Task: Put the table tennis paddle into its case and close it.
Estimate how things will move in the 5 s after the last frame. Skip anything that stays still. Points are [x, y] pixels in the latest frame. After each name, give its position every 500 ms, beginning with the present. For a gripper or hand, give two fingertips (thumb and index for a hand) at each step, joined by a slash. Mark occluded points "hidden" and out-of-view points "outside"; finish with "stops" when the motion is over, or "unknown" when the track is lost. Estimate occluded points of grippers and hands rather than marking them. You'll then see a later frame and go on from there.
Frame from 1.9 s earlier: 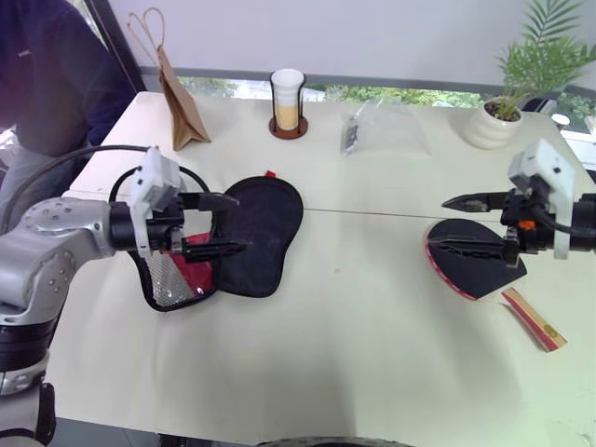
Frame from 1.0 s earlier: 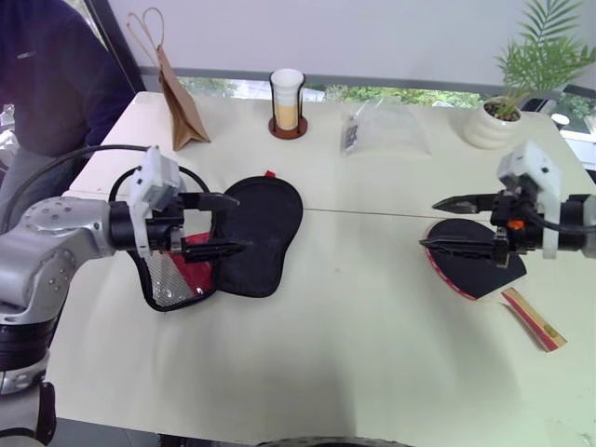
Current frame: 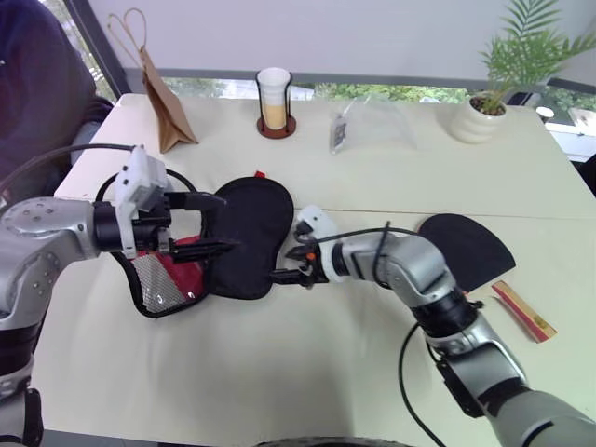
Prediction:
table tennis paddle: [477, 266] [473, 265] [478, 268] [478, 268] [479, 269] [480, 269] [480, 269] [477, 269] [431, 243] [377, 235] [360, 243]
black and red paddle case: [197, 241] [191, 242] [218, 248] [304, 282] [324, 282] stops
blue plush whale zipper charm: hidden hidden [171, 189] [238, 224] [253, 229] stops
left gripper: [227, 202]/[236, 246] [224, 204]/[233, 248] [221, 204]/[238, 247] [229, 201]/[245, 244] [233, 204]/[248, 247] [252, 207]/[264, 251] [268, 210]/[275, 254] [274, 209]/[281, 254] [282, 207]/[288, 251] stops
right gripper: [284, 255]/[267, 275] [269, 257]/[261, 267] [297, 264]/[295, 269] [388, 278]/[386, 283] [409, 258]/[410, 279] [493, 267]/[476, 300] [527, 290]/[500, 316] [521, 294]/[502, 309] [468, 271]/[453, 281] [411, 263]/[397, 272] [394, 267]/[380, 277]

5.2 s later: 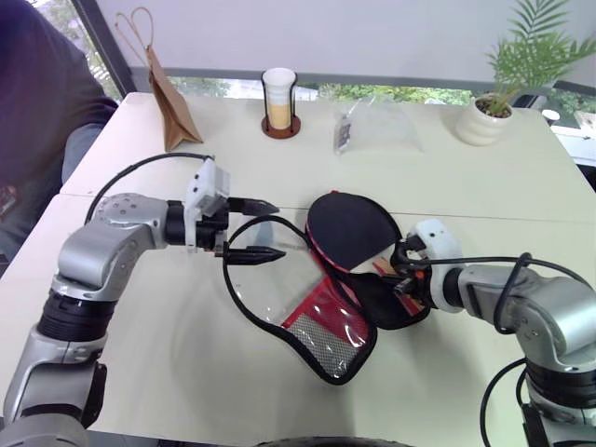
table tennis paddle: [360, 244] [356, 245] [358, 246] [361, 246] [361, 246] [361, 249] [357, 267] [353, 285] [350, 298] stops
black and red paddle case: [328, 282] [321, 282] [324, 282] [362, 265] [367, 263] [366, 267] [360, 287] [354, 307] [349, 322] stops
left gripper: [280, 210]/[286, 253] [234, 208]/[240, 250] [206, 250]/[208, 293] [317, 220]/[316, 268] [342, 207]/[346, 247] [300, 193]/[307, 234] [289, 192]/[298, 232] [277, 191]/[290, 230] [270, 192]/[283, 231] [259, 201]/[270, 242] [254, 207]/[263, 247]
right gripper: [394, 267]/[380, 277] [391, 240]/[363, 263] [408, 205]/[381, 233] [446, 191]/[415, 220] [446, 236]/[419, 257] [416, 264]/[395, 279] [400, 293]/[385, 304] [384, 322]/[375, 329] [372, 332]/[366, 341] [372, 272]/[358, 298] [353, 244]/[336, 283]
human hand: [16, 190]/[6, 210] [6, 197]/[1, 212] [8, 194]/[2, 212] [16, 190]/[7, 211] [12, 192]/[4, 212] [16, 190]/[6, 211] [15, 190]/[6, 211] [14, 191]/[6, 211] stops

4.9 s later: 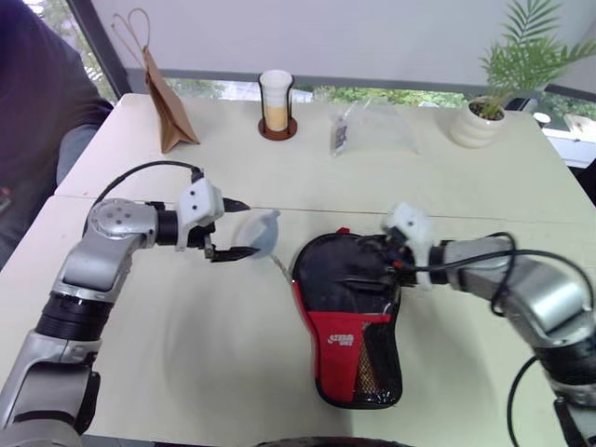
blue plush whale zipper charm: [258, 234] [273, 220] [287, 206] [323, 192] [392, 192] [427, 214] [423, 234] [417, 235] [419, 233] [423, 229] [422, 228]
left gripper: [250, 208]/[260, 250] [267, 205]/[273, 235] [283, 203]/[287, 219] [318, 196]/[320, 204] [385, 198]/[387, 206] [419, 214]/[422, 228] [409, 206]/[416, 244] [365, 213]/[370, 249] [353, 264]/[355, 297] [355, 278]/[355, 309] [357, 277]/[358, 306]
right gripper: [355, 242]/[337, 281] [348, 249]/[332, 288] [341, 256]/[328, 294] [337, 261]/[324, 298] [336, 262]/[321, 297] [334, 264]/[319, 299] [348, 261]/[331, 296] [408, 232]/[380, 267] [436, 211]/[409, 237] [423, 220]/[407, 239] [422, 228]/[415, 232]

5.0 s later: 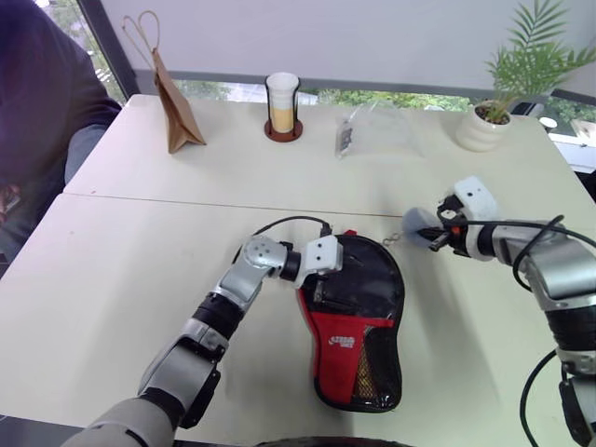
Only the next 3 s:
blue plush whale zipper charm: [422, 228] [451, 267] [450, 349] [463, 401] [465, 405] [461, 400] [455, 365]
right gripper: [422, 228]/[415, 232] [453, 269]/[447, 273] [449, 351]/[441, 357] [463, 404]/[455, 413] [468, 409]/[460, 419] [468, 406]/[460, 416] [465, 372]/[457, 381]
human hand: [20, 190]/[6, 216] [28, 187]/[15, 215] stops

